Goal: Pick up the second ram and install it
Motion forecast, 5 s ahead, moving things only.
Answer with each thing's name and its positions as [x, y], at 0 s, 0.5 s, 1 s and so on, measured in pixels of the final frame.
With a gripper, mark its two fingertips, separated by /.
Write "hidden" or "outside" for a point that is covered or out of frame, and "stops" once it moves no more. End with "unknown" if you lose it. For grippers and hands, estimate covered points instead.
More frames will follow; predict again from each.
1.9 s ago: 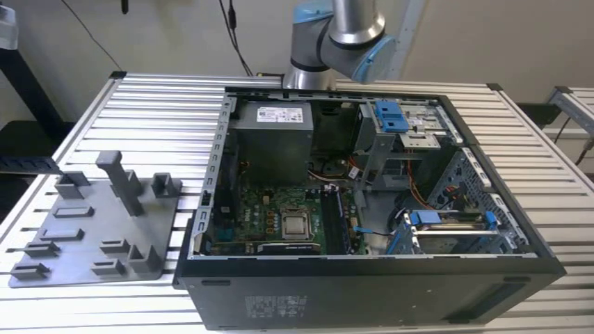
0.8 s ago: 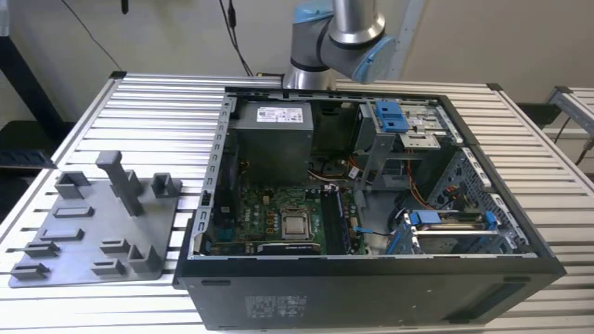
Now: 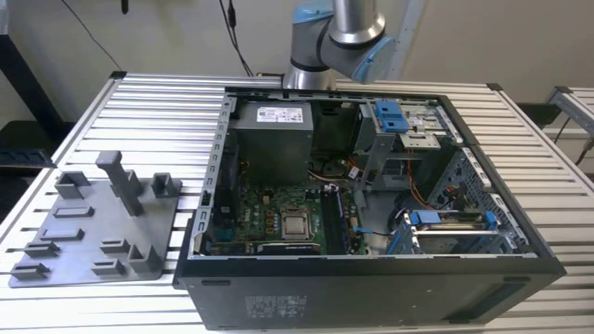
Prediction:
black RAM stick: [0, 158] [9, 157] [18, 157] [26, 157] [35, 157] [49, 157] [64, 157] [78, 157] [91, 157] [104, 157] [117, 157]
gripper: outside outside [5, 157]/[3, 159] [20, 156]/[18, 159] [34, 156]/[32, 159] [52, 156]/[50, 159] [67, 156]/[65, 159] [77, 156]/[75, 159] [86, 156]/[85, 159] [100, 156]/[98, 158] [115, 155]/[113, 158]

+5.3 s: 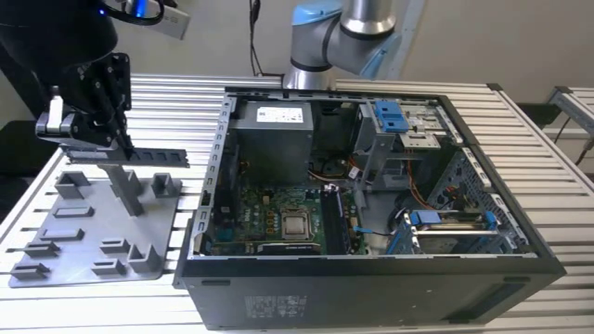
black RAM stick: [125, 157] [140, 156] [155, 156] [171, 156] [186, 156] [204, 156] [224, 156] [241, 156] [258, 155] [275, 155] [293, 155]
gripper: [124, 155]/[123, 158] [139, 155]/[138, 158] [155, 155]/[154, 158] [171, 155]/[170, 158] [188, 155]/[187, 157] [205, 154]/[204, 157] [221, 154]/[221, 157] [238, 154]/[238, 157] [256, 154]/[256, 156] [274, 153]/[274, 156] [292, 153]/[292, 156]

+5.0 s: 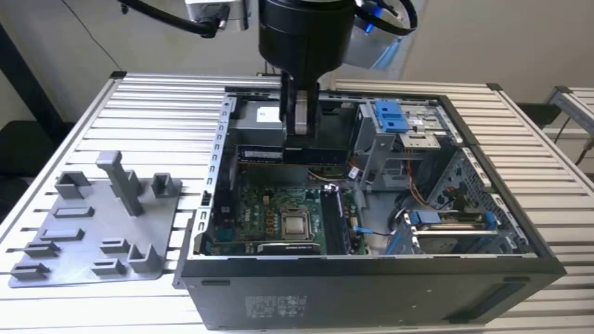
black RAM stick: [293, 155] [311, 155] [326, 155] [339, 155] [351, 156] [362, 156] [365, 156] [365, 155] [364, 151] [362, 145] [360, 139]
gripper: [292, 153]/[292, 156] [309, 153]/[309, 156] [323, 153]/[324, 156] [336, 153]/[336, 155] [348, 153]/[348, 155] [358, 153]/[359, 155] [361, 153]/[361, 155] [361, 152]/[361, 155] [360, 148]/[360, 151] [357, 141]/[357, 143] [356, 137]/[356, 139]

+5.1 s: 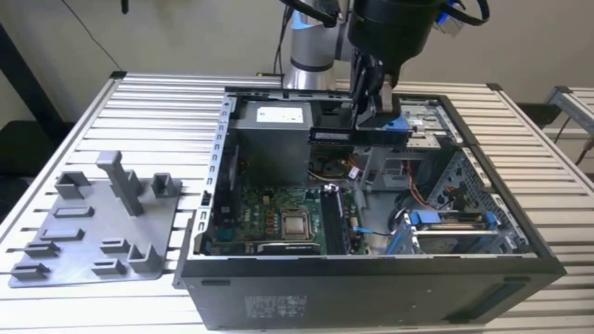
black RAM stick: [359, 137] [358, 131] [357, 128] [357, 125] [356, 123] stops
gripper: [355, 135]/[356, 137] [354, 128]/[354, 130] [353, 124]/[353, 126] [352, 122]/[352, 124] [351, 120]/[351, 122] stops

